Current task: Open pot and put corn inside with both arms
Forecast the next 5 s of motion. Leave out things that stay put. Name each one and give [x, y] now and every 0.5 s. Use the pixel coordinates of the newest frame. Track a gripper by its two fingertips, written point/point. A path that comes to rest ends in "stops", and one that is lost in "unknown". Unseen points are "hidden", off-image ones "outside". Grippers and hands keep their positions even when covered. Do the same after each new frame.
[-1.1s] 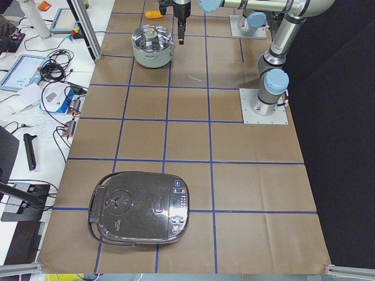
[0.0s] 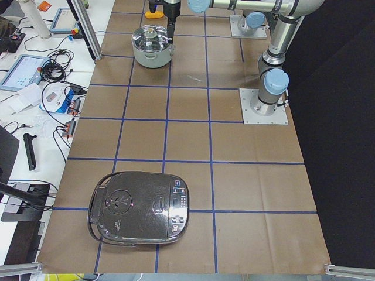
glass pot lid: [152, 37] [152, 37] [152, 37] [152, 37] [152, 37] [151, 35] [150, 32] [146, 54] [143, 80] [144, 95] [145, 101]
yellow corn cob: [154, 15] [154, 15] [154, 15] hidden hidden hidden hidden hidden [152, 29] hidden hidden
left gripper: [170, 43]/[171, 34] [158, 36]/[160, 28] [150, 32]/[152, 25] [150, 34]/[151, 28] [149, 36]/[151, 30] [149, 32]/[149, 28] [148, 29]/[148, 26] [143, 52]/[143, 48] [139, 78]/[139, 74] [139, 93]/[140, 88] [143, 91]/[144, 86]
right gripper: outside outside outside outside outside outside outside outside [151, 35]/[152, 32] [151, 43]/[152, 39] [151, 46]/[152, 43]

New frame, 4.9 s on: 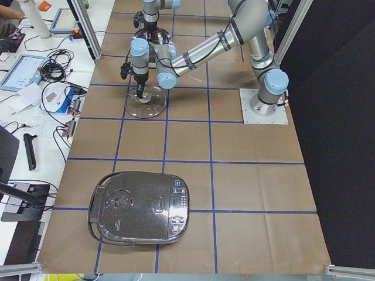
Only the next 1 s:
left gripper: [140, 98]/[141, 94] [150, 73]/[151, 66] [159, 48]/[161, 38]

